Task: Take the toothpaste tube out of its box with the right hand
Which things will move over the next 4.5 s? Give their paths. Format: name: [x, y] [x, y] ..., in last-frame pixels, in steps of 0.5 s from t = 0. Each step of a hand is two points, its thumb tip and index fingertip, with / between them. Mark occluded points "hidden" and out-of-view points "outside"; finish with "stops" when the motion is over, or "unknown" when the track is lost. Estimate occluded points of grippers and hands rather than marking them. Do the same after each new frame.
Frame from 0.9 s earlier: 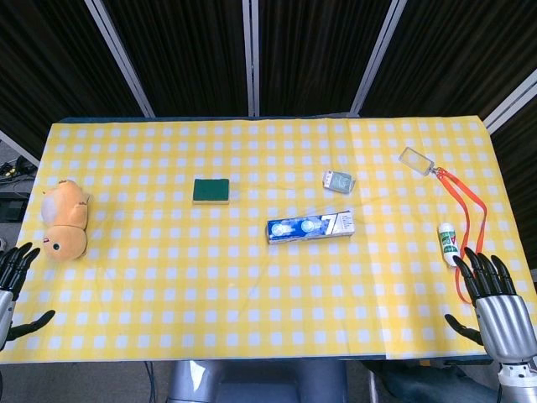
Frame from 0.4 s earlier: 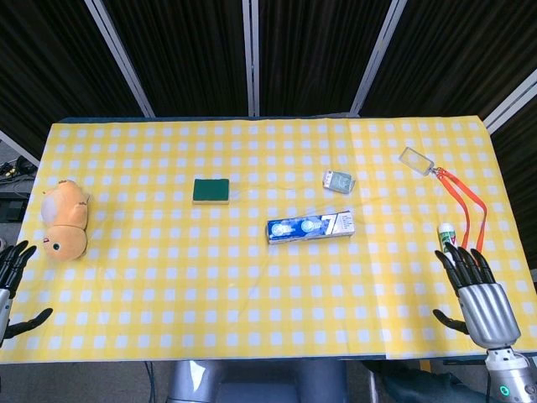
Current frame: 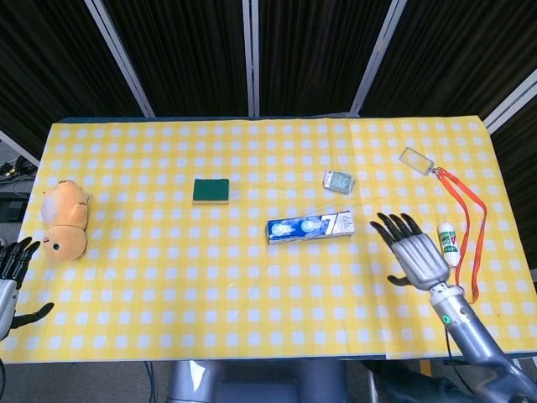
blue and white toothpaste box: [310, 228] [310, 228] [309, 230] [296, 220] [280, 200] [278, 186] [293, 195] [329, 238] [345, 245] [350, 246]
toothpaste tube: hidden hidden hidden hidden [297, 215] [311, 228] [303, 232] stops
left robot hand: [54, 304]/[39, 242] [51, 299]/[37, 238] [49, 297]/[33, 238] [47, 297]/[30, 236] [45, 297]/[25, 235] [44, 297]/[23, 235] [45, 298]/[26, 236] stops
right robot hand: [388, 277]/[371, 222] [335, 255]/[312, 208] [314, 246]/[298, 212] [297, 234]/[288, 204] [278, 216]/[277, 182] [276, 203]/[286, 168] [293, 211]/[294, 177] [333, 251]/[312, 218] [363, 260]/[335, 213] [408, 264]/[394, 209]

